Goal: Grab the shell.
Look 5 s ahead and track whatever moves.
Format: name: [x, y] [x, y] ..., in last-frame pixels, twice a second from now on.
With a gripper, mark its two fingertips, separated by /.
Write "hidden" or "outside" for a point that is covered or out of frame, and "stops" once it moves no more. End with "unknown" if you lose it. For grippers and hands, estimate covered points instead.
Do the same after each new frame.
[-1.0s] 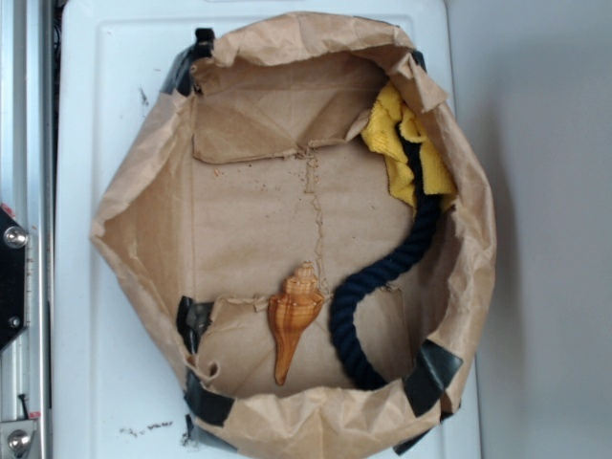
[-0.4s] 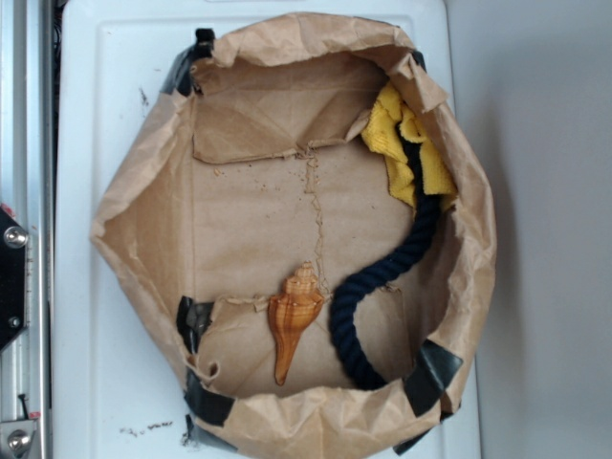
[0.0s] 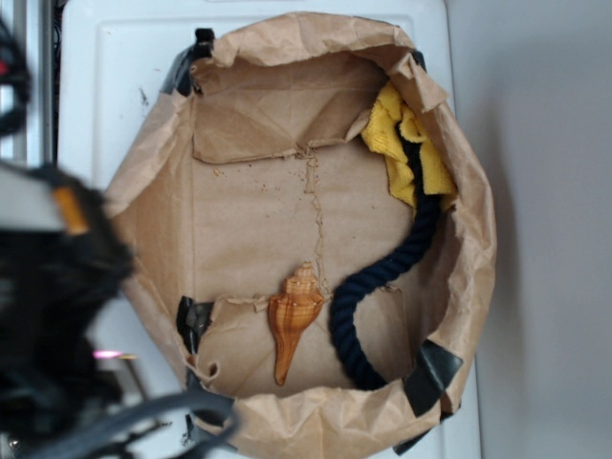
orange spiral seashell: [295, 314] [295, 314] [295, 314] [295, 314] [295, 314] [295, 312] [297, 306] [299, 301] [305, 294] [311, 290] hidden
black robot gripper: [10, 349]/[81, 292] [141, 304]/[231, 247] [231, 266]/[330, 210] [255, 245]/[350, 193] [266, 249]/[354, 199] [254, 273]/[335, 231] [260, 297]/[334, 260] [265, 322]/[333, 289] [279, 316]/[330, 298] [285, 307]/[333, 294] [290, 295]/[337, 281]

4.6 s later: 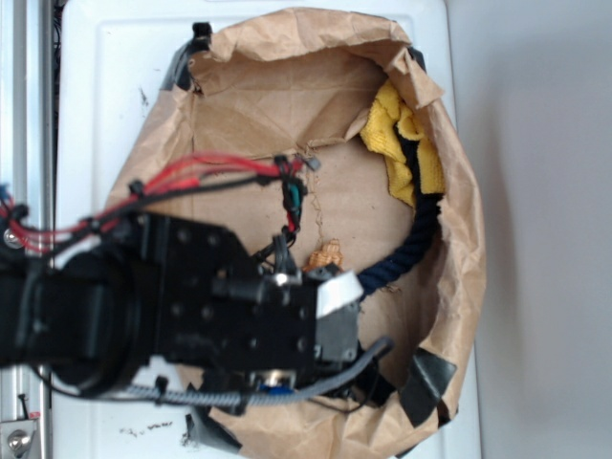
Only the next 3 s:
black robot gripper: [286, 305]/[334, 294] [291, 292]/[338, 278] [295, 279]/[342, 262] [300, 266]/[346, 247] [307, 263]/[354, 243] [315, 263]/[362, 243] [322, 263]/[370, 242]

